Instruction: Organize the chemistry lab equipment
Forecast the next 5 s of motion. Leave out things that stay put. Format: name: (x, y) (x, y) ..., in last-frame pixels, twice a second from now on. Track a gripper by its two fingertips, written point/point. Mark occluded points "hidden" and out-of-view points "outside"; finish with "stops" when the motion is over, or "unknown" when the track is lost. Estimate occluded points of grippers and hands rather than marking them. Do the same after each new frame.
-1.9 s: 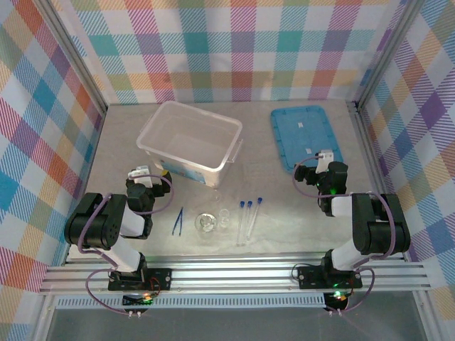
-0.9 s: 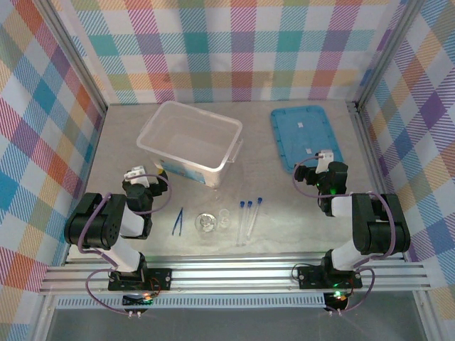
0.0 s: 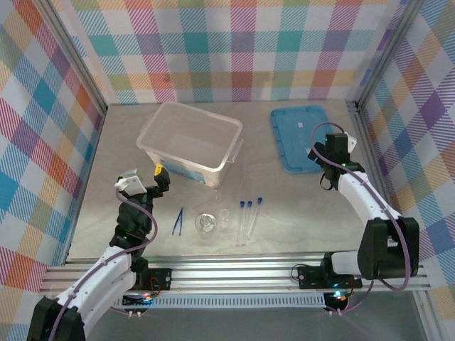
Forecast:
blue-capped test tube: (254, 220) (254, 220) (254, 220) (254, 220) (254, 220) (254, 220) (254, 220) (254, 219) (257, 219) (261, 214) (265, 203)
robot's left gripper: (132, 170)/(159, 165) (156, 173)/(183, 174) (180, 177)/(204, 184) (192, 184)/(213, 192) (196, 184)/(218, 193) (204, 186)/(224, 195) (207, 184)/(227, 193) (208, 184)/(228, 194) (208, 184)/(229, 194) (211, 183)/(234, 194) (220, 183)/(240, 192)
robot's right gripper: (318, 151)/(341, 164) (298, 163)/(324, 171) (271, 183)/(294, 185) (257, 200)/(272, 201) (255, 204)/(263, 205) (255, 203)/(262, 204) (257, 204)/(263, 205) (257, 204)/(263, 206) (259, 204)/(262, 205) (265, 201)/(267, 202) (272, 182)/(274, 182)

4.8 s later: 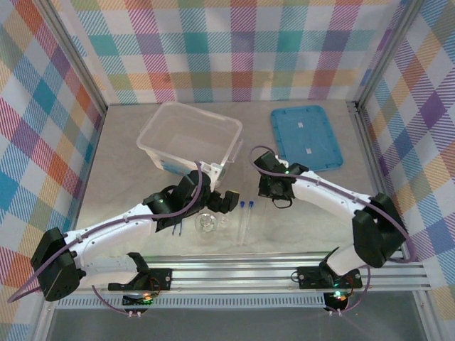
blue-capped test tube: (266, 207) (263, 199) (260, 191) (257, 188) (255, 188) (254, 185) (253, 183) (252, 181) (250, 182) stops
robot's left gripper: (213, 183)/(236, 194) (230, 184)/(246, 191) (244, 185)/(258, 189) (252, 186)/(263, 188) (255, 186)/(263, 187) (258, 188)/(263, 189) (259, 189)/(261, 189) (252, 192)/(254, 193) (245, 193)/(247, 195) stops
robot's right gripper: (269, 190)/(271, 190) (271, 169)/(273, 169) (266, 162)/(268, 162) (259, 161)/(261, 161) (259, 160)/(261, 161) (259, 160)/(260, 160) (258, 159)/(262, 160) (261, 146)/(276, 150) (258, 154)/(273, 158) (251, 164)/(259, 168) (250, 166)/(254, 169)

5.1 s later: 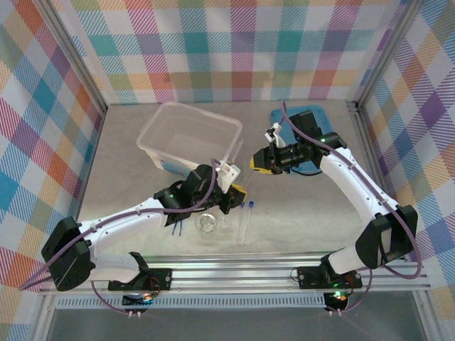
robot's left gripper: (244, 192)/(246, 194) (243, 192)/(245, 194) (233, 181)/(248, 193) (211, 169)/(229, 175) (202, 171)/(220, 176) (191, 179)/(210, 183) (190, 182)/(209, 185) (188, 182)/(207, 185) stops
robot's right gripper: (250, 167)/(254, 169) (251, 167)/(252, 168) (257, 168)/(259, 168) (261, 158)/(264, 159) (261, 146)/(264, 146) (257, 141)/(261, 141) (254, 143)/(258, 143) (253, 140)/(256, 140) (254, 142)/(257, 142) (253, 142)/(258, 142) (251, 145)/(256, 145)

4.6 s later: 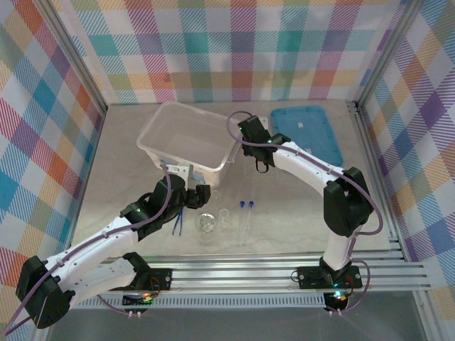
robot's left gripper: (188, 184)/(206, 186) (187, 185)/(205, 187) (187, 186)/(206, 188) (189, 187)/(206, 189) (203, 188)/(220, 195) (210, 192)/(226, 201) (210, 194)/(226, 203) (207, 194)/(224, 204) stops
robot's right gripper: (253, 143)/(258, 143) (251, 145)/(256, 145) (251, 144)/(257, 144) (256, 134)/(267, 135) (257, 156)/(270, 157) (258, 185)/(267, 186) (248, 200)/(257, 201) (247, 206)/(255, 207) (248, 210)/(254, 211) (251, 210)/(255, 211) (256, 210)/(261, 211)

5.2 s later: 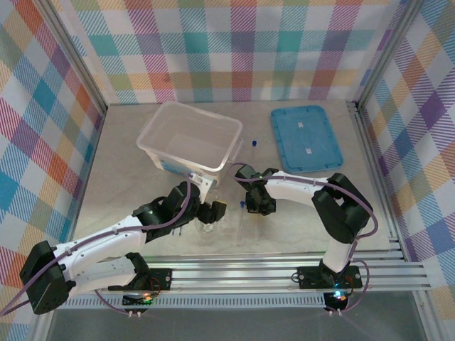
blue-capped test tube: (257, 222) (255, 213) (252, 205) (250, 196) (247, 195) (244, 194) (241, 191) (239, 186) (237, 180) (238, 182) (238, 184)
robot's left gripper: (207, 195)/(224, 204) (213, 194)/(229, 203) (227, 195)/(241, 203) (241, 196)/(253, 200) (246, 198)/(255, 200) (249, 197)/(252, 198) (247, 198)/(248, 198) (238, 195)/(240, 196) (236, 195)/(237, 196) (236, 198)/(237, 199) (236, 199)/(237, 201)
robot's right gripper: (256, 210)/(261, 211) (258, 204)/(261, 204) (262, 178)/(265, 179) (255, 172)/(258, 173) (250, 170)/(253, 171) (247, 170)/(251, 171) (246, 169)/(250, 171) (248, 157)/(261, 160) (248, 163)/(259, 166) (240, 166)/(249, 169) (238, 170)/(244, 172)

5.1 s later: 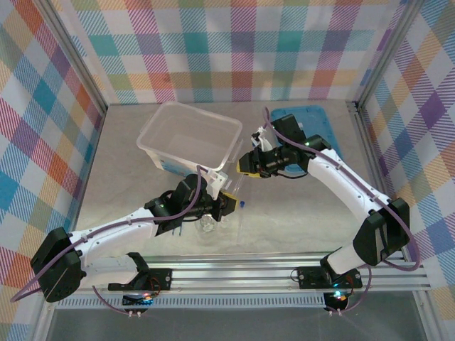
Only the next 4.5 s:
blue-capped test tube: (237, 185) (237, 185) (239, 186) (248, 184) (258, 175) (263, 164) hidden hidden hidden hidden
robot's left gripper: (235, 200)/(237, 201) (236, 199)/(238, 201) (232, 198)/(239, 203) (225, 192)/(240, 202) (217, 192)/(234, 201) (216, 193)/(231, 201) (211, 194)/(227, 202) (208, 192)/(225, 199) stops
robot's right gripper: (237, 171)/(243, 173) (238, 174)/(241, 175) (238, 175)/(240, 176) (248, 172)/(251, 173) (264, 161)/(268, 161) (271, 149)/(274, 149) (266, 148)/(270, 148) stops

